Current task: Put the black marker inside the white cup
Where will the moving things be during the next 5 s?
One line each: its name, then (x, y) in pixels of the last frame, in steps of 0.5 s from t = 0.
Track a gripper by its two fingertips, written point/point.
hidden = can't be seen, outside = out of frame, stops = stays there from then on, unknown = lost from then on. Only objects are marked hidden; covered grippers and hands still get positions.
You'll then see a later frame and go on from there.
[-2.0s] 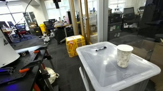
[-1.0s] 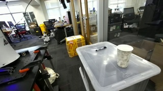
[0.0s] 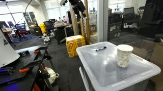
gripper: (85, 17)/(80, 18) (93, 23)/(87, 23) (96, 29)/(90, 29) (97, 33)/(91, 32) (97, 34)/(91, 33) (101, 37)/(95, 35) (103, 40)/(97, 37) (102, 43)/(97, 40) (103, 46)/(98, 43) (104, 48)/(99, 45) (104, 49)/(99, 46)

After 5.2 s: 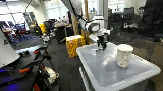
black marker: (101, 49) (101, 49) (101, 49) (102, 48) (104, 47) (106, 45) (106, 42) (108, 40) (109, 37) (109, 35) (110, 35)
gripper: (104, 50)/(99, 46) (103, 50)/(99, 47) (103, 49)/(101, 48) (103, 49)/(102, 48) (106, 47)/(105, 47) (107, 45)/(106, 44) (108, 43)/(107, 42) (109, 40)/(108, 40) (110, 36)/(109, 36) (111, 35)/(110, 35) (112, 34)/(111, 34)

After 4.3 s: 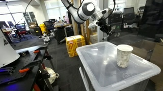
black marker: (109, 36) (110, 35) (111, 34) (113, 32) (115, 30) (118, 28) (121, 26) (126, 25) (129, 23) (131, 20) (130, 23)
gripper: (111, 35)/(109, 35) (112, 34)/(111, 34) (113, 34)/(112, 34) (115, 31)/(114, 31) (117, 28)/(116, 28) (120, 26)/(119, 27) (124, 24)/(123, 25) (129, 22)/(128, 23) (131, 22)/(130, 23) (134, 18)/(132, 19) (132, 21)/(131, 22)

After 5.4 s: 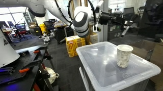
black marker: (130, 25) (131, 23) (132, 22) (134, 20) (136, 18) (136, 21) (135, 27) (133, 35) (133, 37) (126, 50) (123, 55)
gripper: (132, 23)/(131, 24) (132, 20)/(131, 21) (134, 20)/(133, 20) (137, 20)/(136, 20) (138, 16)/(137, 16) (139, 17)/(138, 18) (138, 26)/(137, 26) (136, 33)/(134, 33) (135, 35)/(134, 35) (135, 37)/(133, 37) (136, 37)/(130, 36)

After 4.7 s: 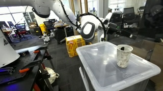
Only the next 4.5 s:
gripper: (136, 37)/(132, 37) (135, 37)/(129, 36) (133, 37)/(128, 36) (133, 35)/(127, 35) (132, 31)/(127, 30) (129, 24)/(124, 24) (126, 21)/(120, 21) (126, 21)/(118, 21) (122, 24)/(114, 24) (118, 26)/(109, 26)

